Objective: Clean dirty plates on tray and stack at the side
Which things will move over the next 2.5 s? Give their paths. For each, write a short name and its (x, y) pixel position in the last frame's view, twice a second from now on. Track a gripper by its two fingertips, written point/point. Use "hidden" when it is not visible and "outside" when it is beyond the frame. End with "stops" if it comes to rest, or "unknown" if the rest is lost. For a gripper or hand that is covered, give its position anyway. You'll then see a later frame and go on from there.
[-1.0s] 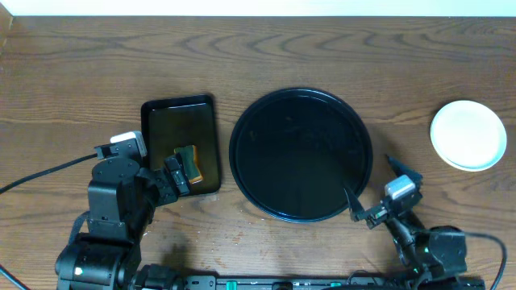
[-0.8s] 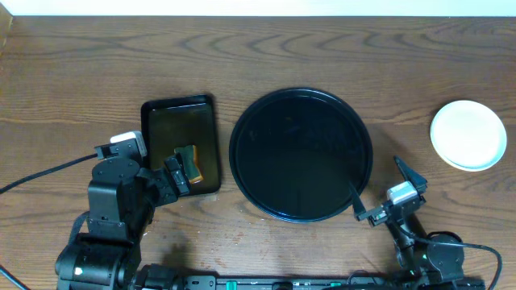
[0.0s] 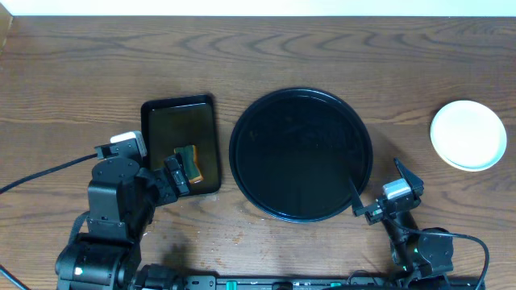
robot's left gripper: (136, 167)/(178, 156) (136, 167)/(178, 156) (123, 167)/(162, 154) (132, 168)/(168, 158) (137, 170)/(172, 160) (137, 170)/(172, 161)

